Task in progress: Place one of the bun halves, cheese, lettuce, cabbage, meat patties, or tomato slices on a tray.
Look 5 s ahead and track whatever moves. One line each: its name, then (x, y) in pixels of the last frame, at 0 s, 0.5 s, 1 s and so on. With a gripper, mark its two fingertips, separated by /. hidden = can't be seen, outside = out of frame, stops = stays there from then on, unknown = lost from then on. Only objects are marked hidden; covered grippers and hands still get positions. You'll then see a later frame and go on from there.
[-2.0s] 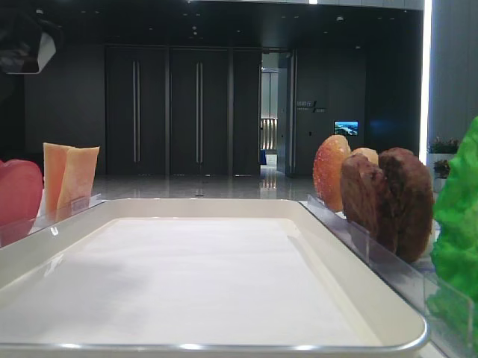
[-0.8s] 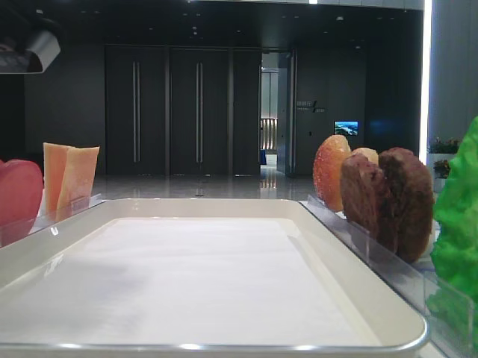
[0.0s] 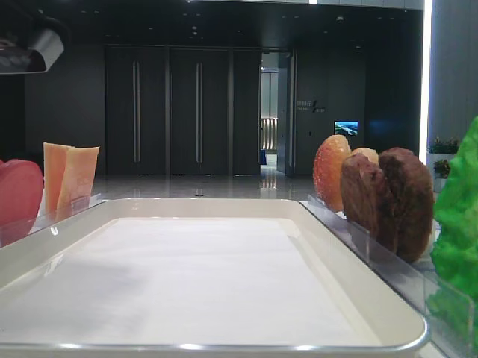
toasted bun half with pale cut face: hidden hidden hidden (0, 109) (28, 99) (109, 121) (175, 206) (178, 241) (180, 244) (161, 254) (144, 283)
black robot gripper: outside outside outside outside (46, 31)/(9, 43) (103, 67)/(64, 78) (166, 151)/(130, 164) (168, 184)/(132, 200) (169, 190)/(133, 206) (170, 185)/(96, 232) (123, 158)/(42, 193)

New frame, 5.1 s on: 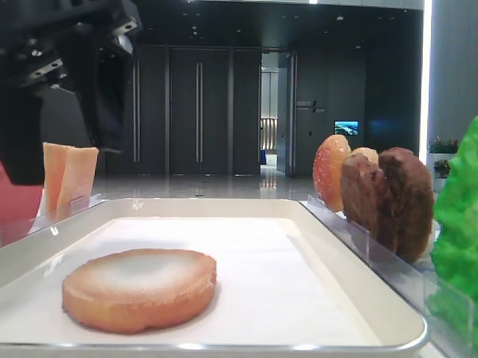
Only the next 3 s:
black robot gripper: (111, 151)/(28, 183) (63, 106)/(5, 130) outside outside outside outside outside

